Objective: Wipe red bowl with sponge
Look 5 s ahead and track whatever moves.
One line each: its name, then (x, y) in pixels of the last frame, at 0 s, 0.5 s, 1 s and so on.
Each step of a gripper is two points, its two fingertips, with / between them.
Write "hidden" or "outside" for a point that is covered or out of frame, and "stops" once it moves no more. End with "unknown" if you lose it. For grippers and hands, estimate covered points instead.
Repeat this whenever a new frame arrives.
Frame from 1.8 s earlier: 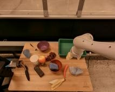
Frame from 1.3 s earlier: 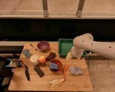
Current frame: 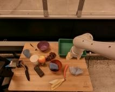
blue sponge: (54, 67) (54, 67) (54, 67) (54, 67) (54, 67) (55, 67) (56, 66) (59, 65) (60, 64) (56, 66) (60, 67)
red bowl: (56, 66) (56, 66) (56, 66) (56, 66) (56, 66) (56, 66) (57, 66) (57, 66) (59, 66) stops
robot's right gripper: (68, 59)/(79, 58) (60, 60)/(71, 58) (48, 66)/(58, 62) (46, 67)/(56, 63) (49, 64)/(58, 61) (52, 64)/(55, 63) (53, 64)/(55, 64) (56, 63)/(58, 62) (58, 61)/(60, 61) (53, 63)/(55, 62) (57, 65)/(59, 64)

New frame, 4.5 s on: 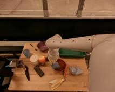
blue sponge: (56, 66) (60, 67) (59, 66) (58, 67) (59, 65) (59, 63) (58, 68) (59, 65) (59, 65) (59, 66) (59, 64)
robot's right gripper: (53, 63)/(55, 62) (57, 65)/(59, 64) (57, 60)/(59, 60) (55, 65)/(57, 64) (57, 64)/(59, 63) (56, 61)/(58, 60) (54, 66)/(56, 65) (57, 63)/(58, 63) (57, 61)/(59, 60) (56, 66)/(57, 65) (56, 63)/(58, 62)

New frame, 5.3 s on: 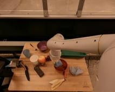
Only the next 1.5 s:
blue sponge: (58, 64) (58, 68) (60, 67) (61, 64)
robot's right gripper: (55, 62)/(57, 61) (54, 68)/(56, 67) (57, 65)/(59, 64) (58, 61)/(59, 61)

